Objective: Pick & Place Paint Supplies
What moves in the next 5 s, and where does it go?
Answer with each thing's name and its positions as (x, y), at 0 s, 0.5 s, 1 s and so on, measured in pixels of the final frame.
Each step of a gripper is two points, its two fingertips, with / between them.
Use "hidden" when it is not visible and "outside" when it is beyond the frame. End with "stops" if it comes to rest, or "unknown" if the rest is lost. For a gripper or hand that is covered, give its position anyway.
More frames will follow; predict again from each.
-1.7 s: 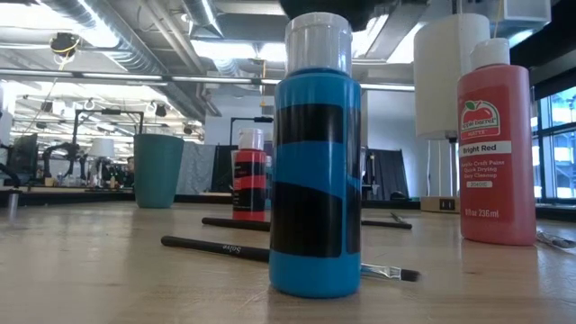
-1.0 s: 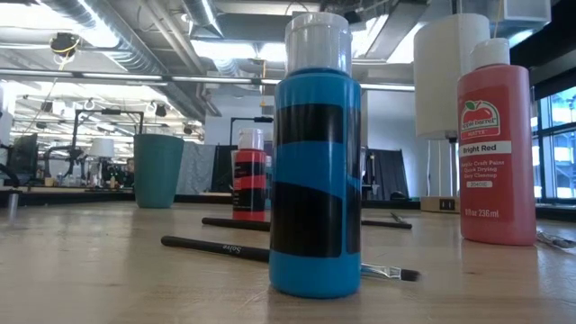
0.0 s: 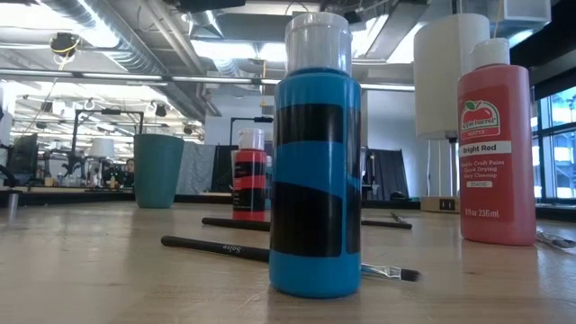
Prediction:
robot's left gripper: outside (245, 10)/outside (246, 21)/(250, 5) outside outside outside outside outside outside outside outside

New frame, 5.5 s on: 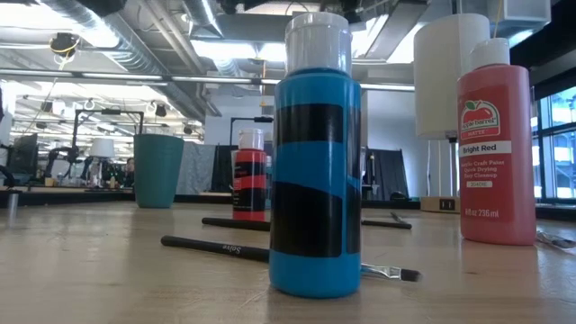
green paint bottle: hidden (252, 2) (249, 17) (255, 28) (259, 36) (261, 36) (260, 37) (260, 37) (259, 39) (259, 40) (261, 48)
robot's left gripper: outside (265, 21)/(268, 15) (249, 64)/(247, 61) (248, 78)/(245, 77) (250, 84)/(247, 82) (252, 81)/(250, 79) (252, 81)/(250, 80) (252, 81)/(250, 80) (252, 81)/(250, 80) (252, 81)/(249, 80) (255, 78)/(254, 77)
robot's right gripper: outside outside outside outside/(299, 3) outside/(286, 17) outside/(272, 18) outside/(263, 17) (259, 5)/(262, 26) (260, 13)/(263, 28) (260, 15)/(262, 24) (263, 24)/(264, 32)

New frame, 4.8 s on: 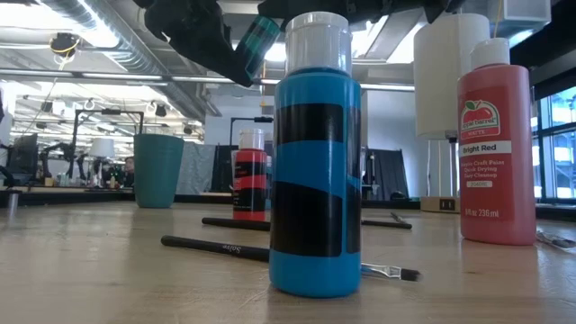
green paint bottle: (259, 40) (263, 61) hidden hidden hidden hidden hidden hidden hidden hidden hidden
robot's left gripper: (253, 81)/(250, 80) (257, 75)/(255, 76) (235, 44)/(239, 51) (197, 76)/(194, 82) (165, 112)/(159, 120) (167, 110)/(163, 118) (165, 106)/(159, 115) (166, 101)/(161, 110) stops
robot's right gripper: (261, 16)/(262, 25) (264, 32)/(267, 39) (296, 69)/(302, 70) (318, 66)/(324, 70) (335, 98)/(342, 100) (335, 124)/(342, 126) (326, 140)/(333, 142) (321, 151)/(328, 153) (320, 156)/(327, 158) (320, 165)/(328, 166) (319, 170)/(327, 171)

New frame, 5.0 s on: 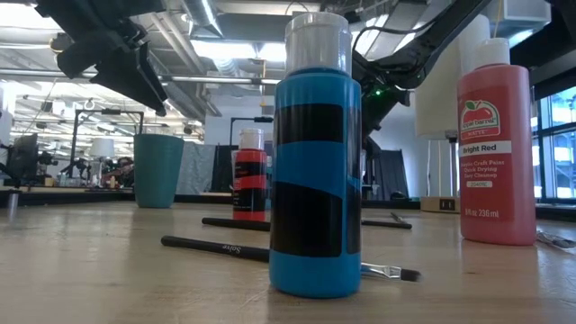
robot's left gripper: (167, 99)/(163, 107) (167, 98)/(163, 107) (167, 99)/(163, 107) (167, 100)/(164, 107) (167, 101)/(163, 108) (168, 100)/(164, 107) (167, 102)/(161, 108) (171, 99)/(165, 106) (188, 85)/(184, 89) (200, 53)/(193, 60) outside
robot's right gripper: (319, 170)/(327, 171) (317, 169)/(326, 171) (314, 169)/(326, 171) (310, 168)/(326, 171) (315, 155)/(331, 159) (321, 127)/(337, 131) (351, 110)/(362, 117) (421, 100)/(421, 125) (398, 86)/(410, 116) (392, 96)/(420, 121) (378, 107)/(405, 126)

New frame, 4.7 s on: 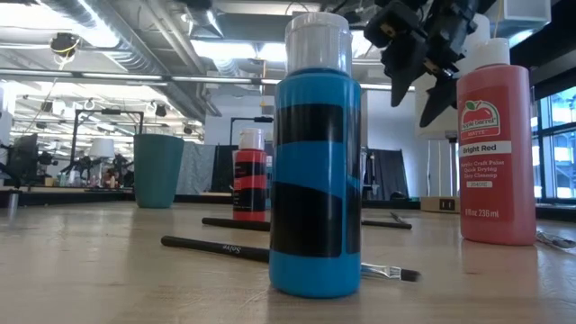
robot's left gripper: outside/(210, 6) outside outside outside (180, 4)/(177, 3) (181, 3)/(177, 2) (180, 3)/(177, 2) (180, 4)/(175, 2) (177, 8)/(171, 7) (176, 20)/(172, 22) (176, 21)/(171, 23)
robot's right gripper: (393, 106)/(420, 126) (361, 95)/(385, 116) (381, 131)/(410, 145) (400, 180)/(432, 187) (391, 179)/(423, 186) (386, 177)/(419, 186) (390, 201)/(424, 208) (377, 203)/(411, 212) (361, 196)/(393, 208) (384, 207)/(417, 214) (392, 210)/(425, 215)

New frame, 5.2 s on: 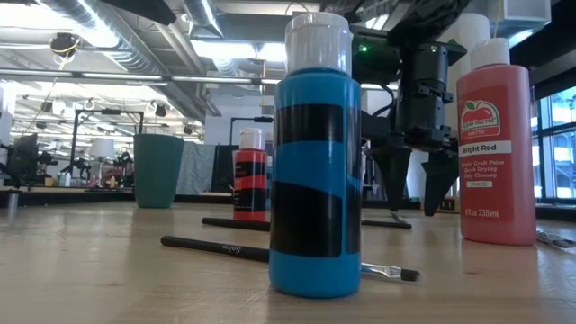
robot's left gripper: (176, 21)/(171, 23) (175, 21)/(170, 23) (175, 22)/(169, 23) (175, 22)/(168, 23) (174, 23)/(167, 24) (173, 24)/(165, 24) (173, 24)/(165, 24) (172, 25)/(164, 25) (170, 27)/(162, 27) (169, 28)/(160, 27) (167, 31)/(158, 30)
robot's right gripper: (393, 210)/(426, 215) (392, 220)/(426, 225) (394, 224)/(428, 228) (392, 224)/(427, 228) (393, 224)/(428, 228) (392, 224)/(426, 229) (395, 220)/(430, 222) (404, 214)/(437, 212) (395, 214)/(428, 213) (389, 213)/(423, 213) (384, 212)/(418, 213)

